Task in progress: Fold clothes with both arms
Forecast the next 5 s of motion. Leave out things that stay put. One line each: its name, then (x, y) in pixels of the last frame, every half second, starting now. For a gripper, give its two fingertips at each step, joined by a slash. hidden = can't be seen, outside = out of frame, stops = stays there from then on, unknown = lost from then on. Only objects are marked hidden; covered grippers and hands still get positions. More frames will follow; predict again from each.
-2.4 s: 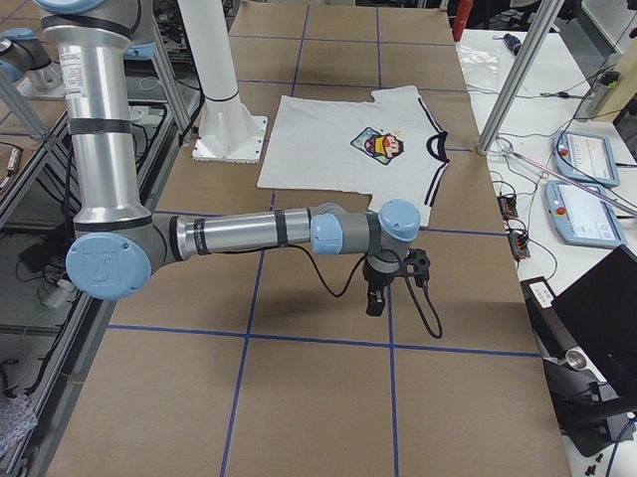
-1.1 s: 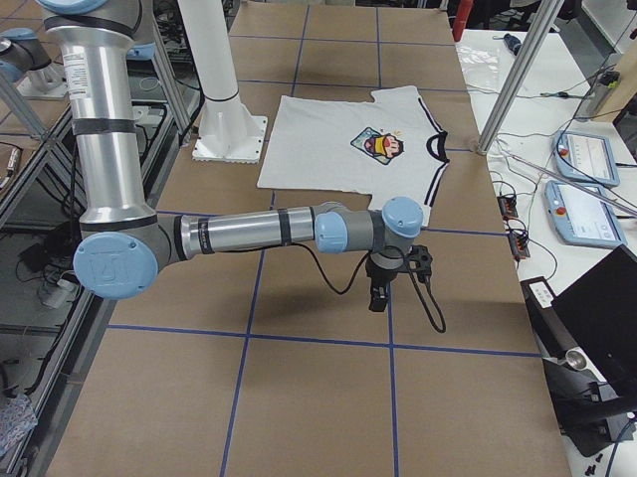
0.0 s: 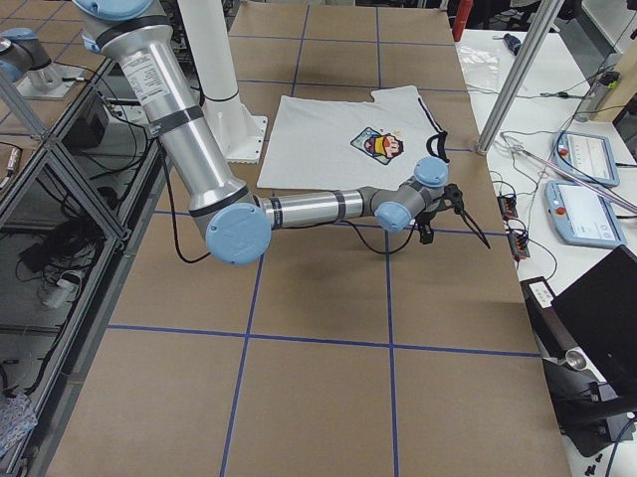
robot's left gripper: outside/(362, 0) outside/(362, 0) outside/(363, 0) outside/(363, 0) outside/(363, 0) outside outside outside outside outside/(370, 4) (389, 20)/(385, 26)
robot's right gripper: (416, 216)/(423, 241) (426, 211)/(429, 235) (427, 209)/(427, 232) (425, 209)/(425, 230) (426, 219)/(426, 221) (423, 196)/(423, 196) (414, 158)/(414, 158) (425, 162)/(424, 162) (429, 158)/(428, 163) (429, 140)/(424, 159) (425, 138)/(420, 159)

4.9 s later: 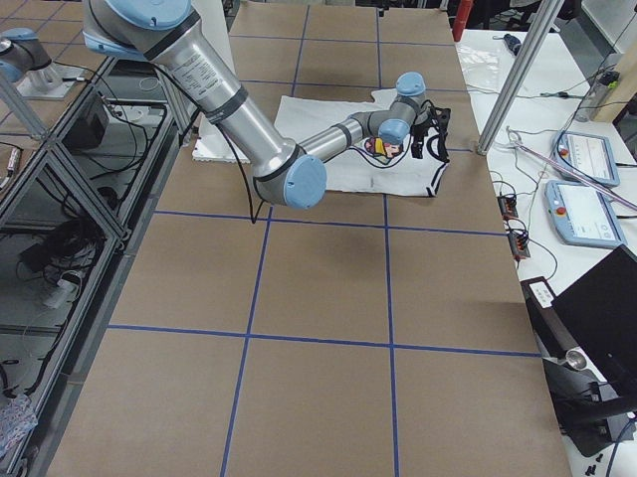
robot's left gripper: (386, 13)/(381, 19) (400, 41)/(398, 47) (411, 66)/(410, 72) (414, 79)/(413, 83) (415, 84)/(414, 88) (415, 87)/(414, 90) (415, 88)/(415, 88) (416, 88)/(416, 88) (423, 107)/(423, 107) (424, 115)/(424, 116) (419, 110)/(419, 113)
robot's right gripper: (425, 138)/(420, 158) (421, 139)/(416, 161) (415, 145)/(410, 167) (414, 149)/(408, 171) (412, 154)/(408, 176) (415, 155)/(412, 177) (416, 154)/(413, 176) (416, 151)/(413, 174) (416, 150)/(413, 173) (419, 149)/(415, 172) (419, 144)/(413, 167)

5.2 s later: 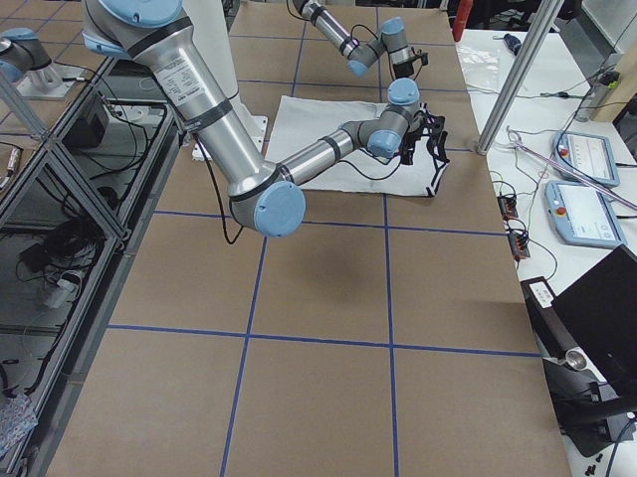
robot's left gripper: (413, 106)/(412, 109) (388, 86)/(388, 88) (363, 74)/(365, 73) (342, 80)/(345, 80) (338, 83)/(341, 83) (337, 83)/(340, 82) (337, 82)/(340, 82) (337, 82)/(340, 82) (337, 82)/(339, 81) (336, 81)/(338, 80) (317, 82)/(321, 83)
robot's right gripper: (416, 141)/(409, 163) (375, 130)/(365, 148) (322, 137)/(308, 153) (289, 157)/(272, 171) (266, 171)/(247, 184) (265, 172)/(247, 185) (268, 177)/(250, 190) (268, 179)/(254, 189) (264, 183)/(258, 187) (263, 183)/(262, 183) (266, 178)/(266, 178)

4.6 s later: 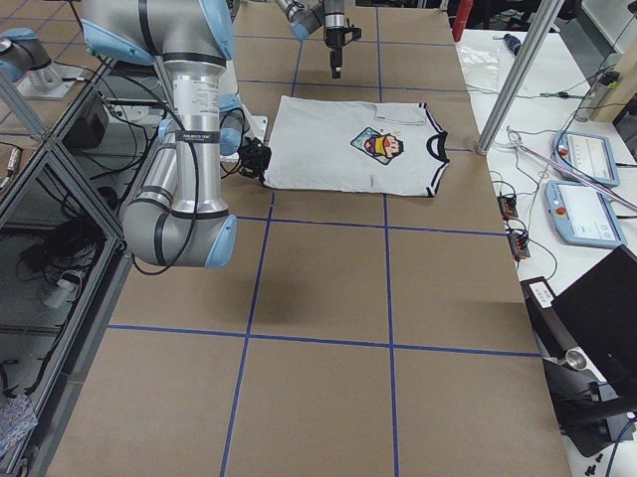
robot's left gripper: (334, 81)/(337, 80) (313, 85)/(316, 87) (287, 91)/(290, 97) (283, 91)/(286, 99) (282, 93)/(285, 101) (282, 95)/(285, 102) (282, 97)/(284, 102) (282, 97)/(284, 101) (282, 99)/(282, 100) (277, 93)/(277, 93) (272, 80)/(273, 81)
robot's right gripper: (264, 182)/(263, 182) (266, 177)/(266, 178) (265, 177)/(264, 178) (264, 178)/(263, 178) (263, 178)/(262, 179) (263, 178)/(262, 179) (263, 178)/(262, 178) (263, 178)/(262, 178) (263, 178)/(263, 178) (262, 176)/(261, 176) (256, 167)/(255, 167)

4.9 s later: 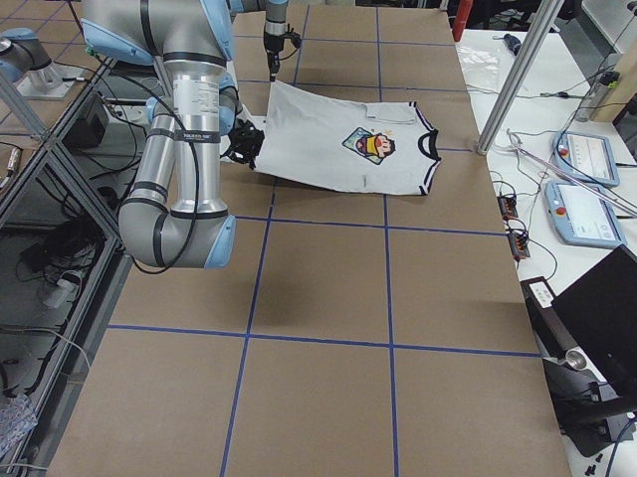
white printed T-shirt: (345, 142) (356, 144) (367, 147) (374, 147) (381, 147) (385, 147) stops
robot's left gripper: (272, 82)/(273, 83) (291, 75)/(291, 76) (332, 78)/(332, 79) (367, 82)/(367, 82) (391, 85)/(391, 85) (397, 90)/(397, 90) (402, 91)/(402, 92) (403, 92)/(403, 92) (403, 92)/(403, 92) (405, 89)/(406, 90) (407, 87)/(408, 89)
robot's right gripper: (254, 168)/(254, 169) (279, 160)/(278, 160) (324, 152)/(323, 152) (373, 167)/(372, 167) (407, 181)/(406, 182) (414, 187)/(414, 187) (415, 185)/(415, 186) (417, 184)/(416, 184) (418, 182)/(417, 183) (417, 170)/(411, 178) (378, 168)/(368, 179)

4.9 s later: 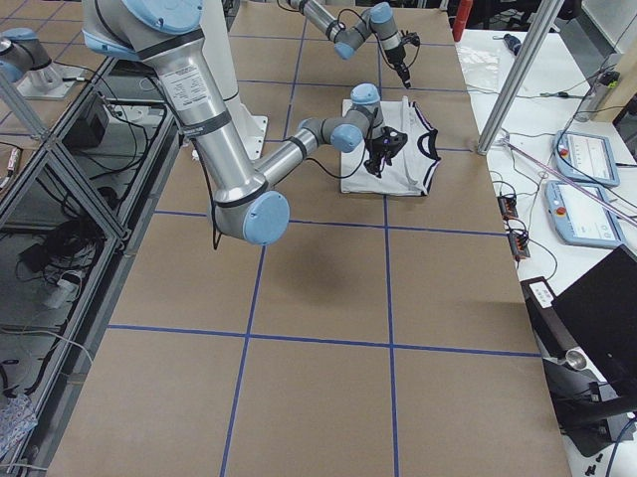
white printed T-shirt: (387, 147) (387, 147) (387, 147) (380, 149) (373, 151) (365, 153) (318, 164) (303, 166) (298, 167) stops
robot's left gripper: (406, 87)/(408, 89) (407, 87)/(409, 88) (407, 87)/(408, 89) (407, 87)/(408, 89) (407, 87)/(408, 88) (405, 84)/(407, 86) (385, 83)/(387, 85) (347, 85)/(353, 87) (322, 97)/(331, 100) (310, 107)/(317, 113) (306, 112)/(311, 117)
robot's right gripper: (389, 167)/(380, 177) (358, 174)/(346, 186) (355, 184)/(342, 195) (351, 188)/(346, 191) (346, 185)/(345, 185) (306, 174)/(306, 175) (245, 166)/(244, 167) (234, 163)/(226, 170) (302, 150)/(286, 168) (350, 145)/(336, 165) (355, 145)/(342, 164)

